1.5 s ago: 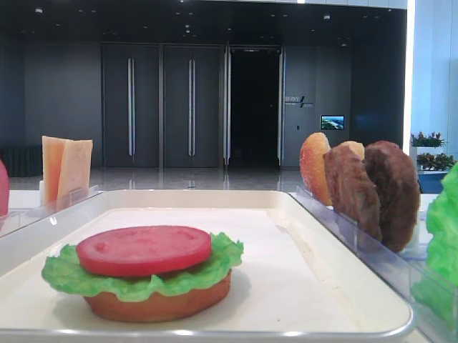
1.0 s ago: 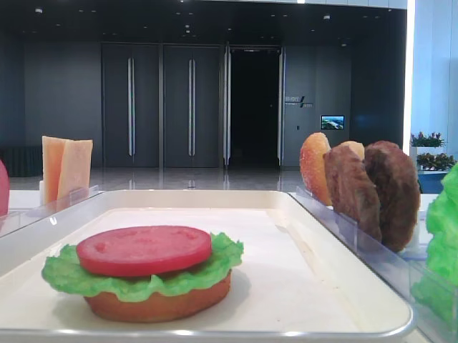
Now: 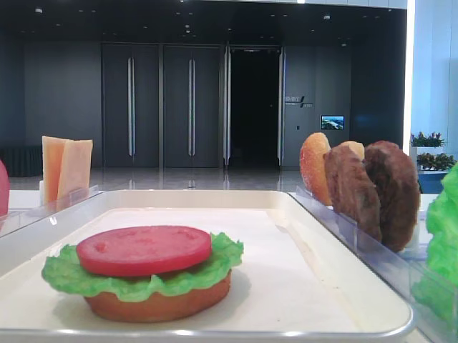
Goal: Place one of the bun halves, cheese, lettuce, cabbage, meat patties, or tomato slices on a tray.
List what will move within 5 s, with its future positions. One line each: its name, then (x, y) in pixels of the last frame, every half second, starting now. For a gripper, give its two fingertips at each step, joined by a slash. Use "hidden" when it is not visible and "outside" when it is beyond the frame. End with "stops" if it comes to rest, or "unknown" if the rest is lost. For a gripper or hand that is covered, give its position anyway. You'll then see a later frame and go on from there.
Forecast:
black robot gripper: outside outside outside outside outside outside outside (293, 63)/(380, 84) (278, 99)/(362, 120) (278, 123)/(362, 141) (285, 130)/(368, 145)

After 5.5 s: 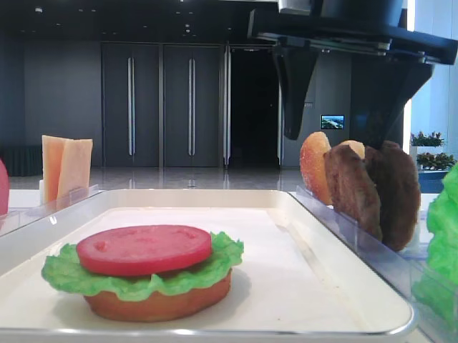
brown meat patty: (353, 196) (353, 196) (353, 193) (357, 158) (361, 123) (332, 87) (219, 47) (139, 54) (122, 155) (118, 212) (120, 219)
black robot gripper: (291, 137)/(374, 148) (301, 161)/(373, 169) (312, 179)/(372, 184) (326, 142)/(377, 147) (340, 105)/(381, 110) (321, 67)/(355, 73) (219, 28)/(248, 37) (143, 22)/(170, 51) (130, 121)/(162, 140) (125, 174)/(162, 191) (123, 173)/(170, 198)

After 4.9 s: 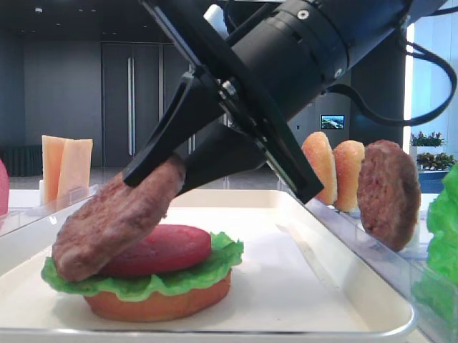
brown meat patty: (119, 218) (125, 224) (125, 229) (126, 234) (126, 239) stops
black robot gripper: (127, 180)/(165, 196) (112, 154)/(185, 207) outside outside outside outside outside outside outside outside outside

